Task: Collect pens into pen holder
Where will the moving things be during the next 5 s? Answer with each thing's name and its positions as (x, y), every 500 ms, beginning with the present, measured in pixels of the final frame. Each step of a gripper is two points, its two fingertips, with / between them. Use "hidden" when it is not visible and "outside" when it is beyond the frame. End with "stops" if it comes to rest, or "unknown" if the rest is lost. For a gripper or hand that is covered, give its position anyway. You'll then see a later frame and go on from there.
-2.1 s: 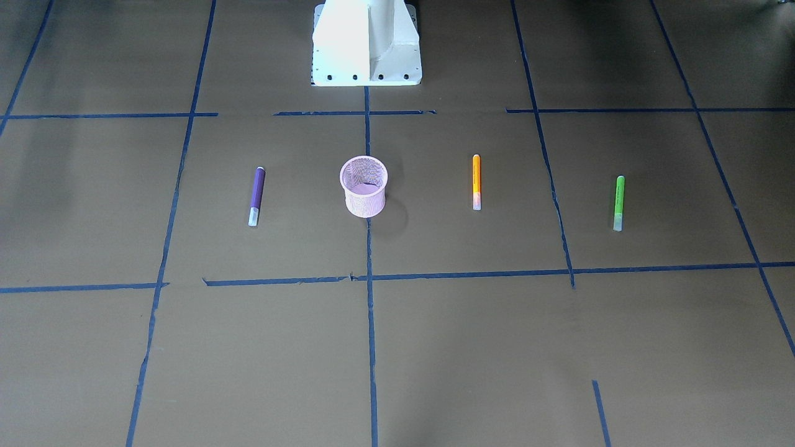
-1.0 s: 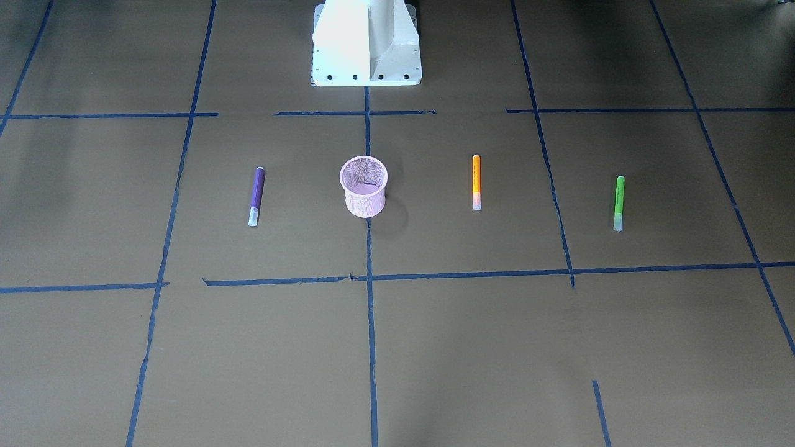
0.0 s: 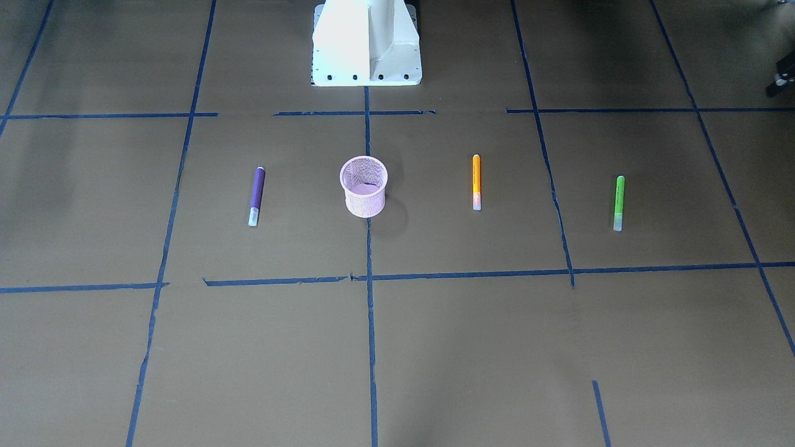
green pen: (619, 202) (619, 202) (619, 202) (619, 202) (619, 202) (619, 202) (563, 186) (498, 168) (434, 149) (406, 156) (387, 170)
robot's left gripper: outside/(773, 95) (730, 152)/(689, 131) (660, 186)/(619, 169) (642, 206)/(601, 192) (637, 214)/(601, 200) (625, 211)/(610, 205) (602, 201)/(595, 199) (542, 185)/(534, 182) (440, 155)/(431, 151) (374, 135)/(365, 132) (371, 149)/(362, 147)

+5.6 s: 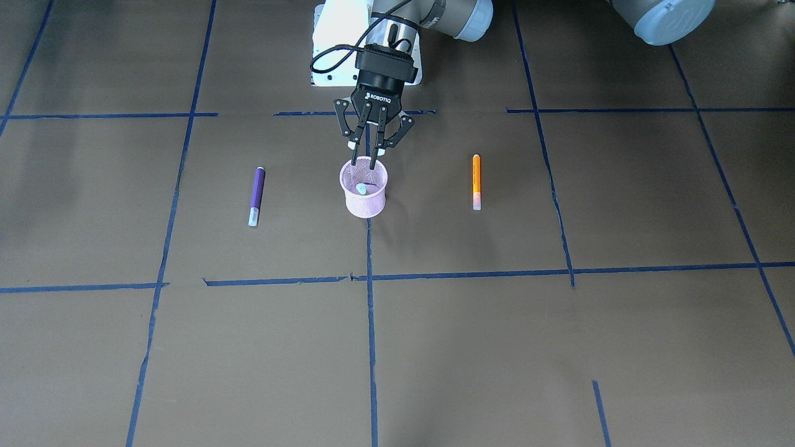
robot's left gripper: (368, 168)/(356, 165) (381, 164)/(337, 150) (408, 170)/(361, 152) (424, 168)/(377, 148) (430, 167)/(383, 148) (458, 181)/(411, 167) (496, 190)/(447, 182) (506, 185)/(456, 178) stops

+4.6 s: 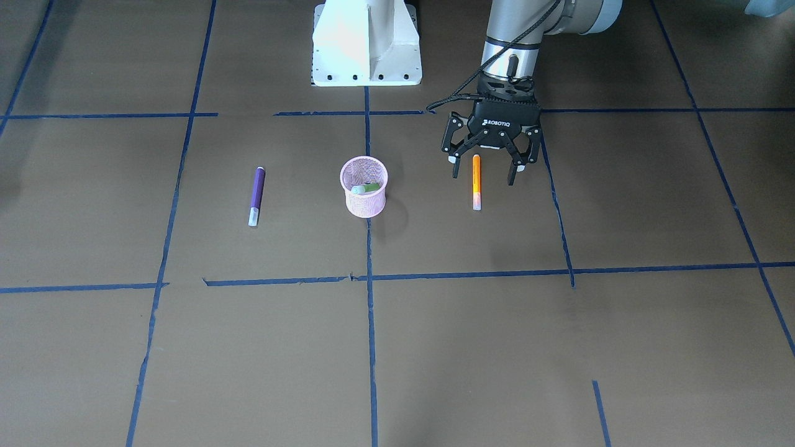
yellow pen: hidden hidden (93, 185) (185, 173) (309, 157) (347, 153) (361, 174) (366, 186) stops
robot's left gripper: (507, 183)/(457, 176) (515, 182)/(465, 175) (537, 185)/(487, 177) (540, 184)/(492, 175) (539, 182)/(491, 173) (537, 182)/(490, 173) (535, 181)/(487, 172) (527, 176)/(482, 167) (513, 177)/(471, 169) (514, 183)/(473, 178) (504, 192)/(467, 188)
robot's right gripper: outside outside (48, 196)/(39, 199) (217, 177)/(209, 180) (325, 152)/(316, 155) (358, 152)/(349, 154) (365, 160)/(348, 163) (380, 146)/(339, 155) (370, 111)/(326, 127) (329, 106)/(287, 123) (269, 111)/(227, 125)

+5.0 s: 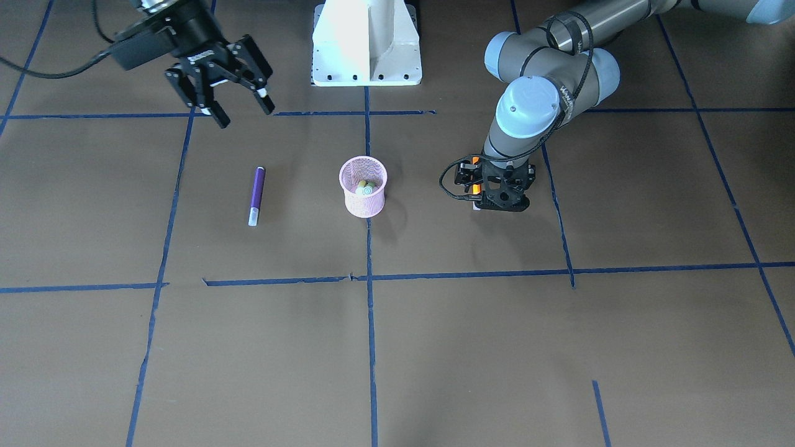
orange pen: (476, 181) (476, 181) (476, 181) (476, 181) (445, 170) (412, 157) (384, 148) (380, 157) (376, 167) (372, 178) (368, 189)
robot's left gripper: (506, 191)/(467, 188) (492, 197)/(464, 193) (485, 197)/(472, 195) (479, 195)/(472, 194) (453, 172)/(445, 170) (410, 147)/(401, 145) (393, 154)/(385, 152) (387, 159)/(378, 157) (388, 165)/(373, 162) (404, 160)/(357, 148) (415, 160)/(366, 146)
robot's right gripper: (273, 111)/(232, 125) (242, 111)/(199, 125) (241, 111)/(197, 125) (240, 112)/(195, 126) (231, 111)/(187, 125) (222, 113)/(178, 126) (211, 127)/(166, 137) (204, 139)/(158, 145) (203, 140)/(157, 145) (206, 142)/(159, 146) (240, 170)/(196, 171)

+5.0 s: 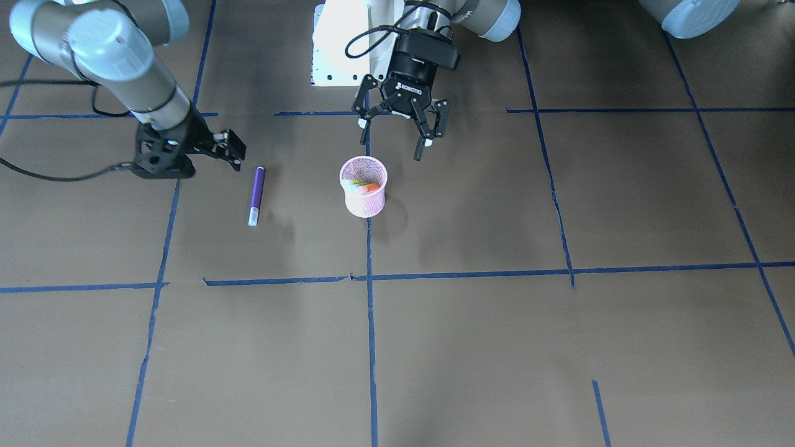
purple pen: (256, 196) (256, 196) (256, 196) (259, 194) (264, 190) (269, 187) (294, 171) (322, 154) (347, 141) (351, 152) (353, 162)
robot's left gripper: (413, 159)/(363, 144) (429, 165)/(382, 153) (429, 163)/(381, 150) (429, 163)/(382, 150) (429, 163)/(381, 150) (428, 162)/(381, 149) (436, 156)/(389, 142) (481, 179)/(437, 167) (523, 190)/(478, 180) (533, 191)/(487, 181) (534, 192)/(489, 182)
robot's right gripper: (237, 166)/(192, 167) (264, 201)/(223, 200) (276, 205)/(237, 204) (276, 201)/(251, 200) (268, 199)/(260, 199) (274, 193)/(266, 192) (304, 168)/(295, 168) (340, 154)/(332, 154) (357, 145)/(349, 146) (358, 158)/(349, 159) (365, 157)/(349, 158)

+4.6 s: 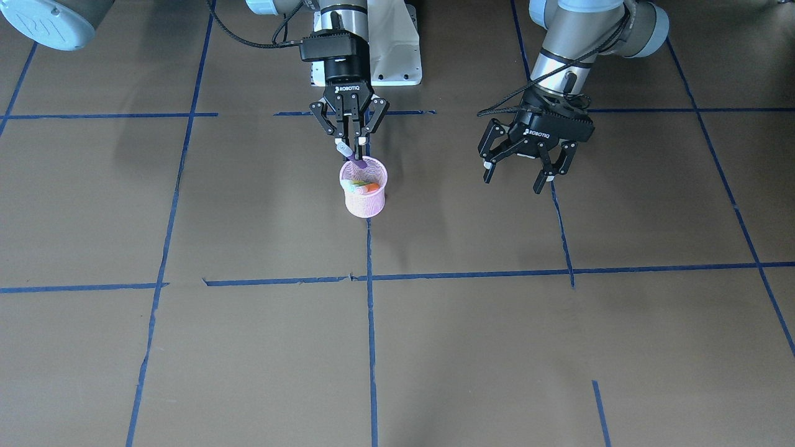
purple pen: (352, 155) (353, 164) (355, 173) stops
robot's left gripper: (533, 191)/(487, 181) (535, 193)/(489, 183) (561, 200)/(514, 189) (618, 207)/(571, 195) (706, 198)/(657, 183) (781, 179)/(734, 167) outside/(786, 156) outside/(794, 134) outside/(794, 132) outside outside
robot's right gripper: (359, 160)/(350, 160) (367, 156)/(348, 157) (354, 146)/(319, 149) (254, 166)/(219, 169) (89, 178)/(50, 186) outside outside outside outside outside outside

